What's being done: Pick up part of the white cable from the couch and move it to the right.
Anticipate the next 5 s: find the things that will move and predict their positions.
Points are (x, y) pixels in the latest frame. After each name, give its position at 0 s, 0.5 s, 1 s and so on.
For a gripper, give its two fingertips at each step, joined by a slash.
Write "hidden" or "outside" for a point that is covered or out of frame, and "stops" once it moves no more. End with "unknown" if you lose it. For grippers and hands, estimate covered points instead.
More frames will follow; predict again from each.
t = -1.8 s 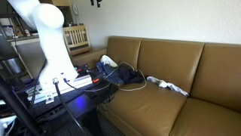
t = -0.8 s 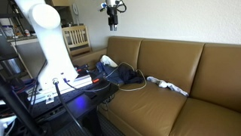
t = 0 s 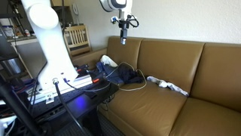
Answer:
gripper: (125, 44)/(122, 43) (131, 55)/(130, 52) (136, 68)/(135, 65) (132, 66)/(130, 63) (131, 75)/(126, 71) (137, 79)/(131, 77) (139, 80)/(134, 79) (140, 80)/(133, 79) (144, 89)/(138, 87) (146, 91)/(142, 87) (146, 90)/(144, 88)

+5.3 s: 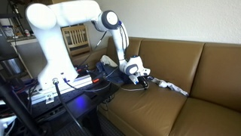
white cable: (131, 77) (130, 76) (129, 73) (126, 71) (122, 68) (119, 66) (115, 63) (109, 59) (105, 59) (99, 57) (96, 57)
gripper: (146, 89)/(145, 89) (146, 83)/(146, 83) (138, 65)/(138, 65) (138, 64)/(137, 64) (124, 54)/(124, 54) (111, 52)/(111, 52) (105, 46)/(105, 46) (94, 38)/(94, 38) (91, 37)/(91, 37) (76, 37)/(76, 37) (74, 37)/(74, 37)

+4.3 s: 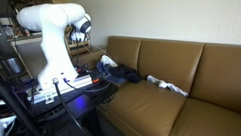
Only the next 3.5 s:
white cable: (99, 58) (97, 57) (95, 56) (94, 56) (95, 58) (96, 59) stops
gripper: (79, 35)/(79, 35) (75, 38)/(75, 38) (68, 30)/(68, 30) (72, 34)/(71, 34) (83, 44)/(82, 44) (86, 52)/(83, 50) (95, 45)/(90, 45) unknown

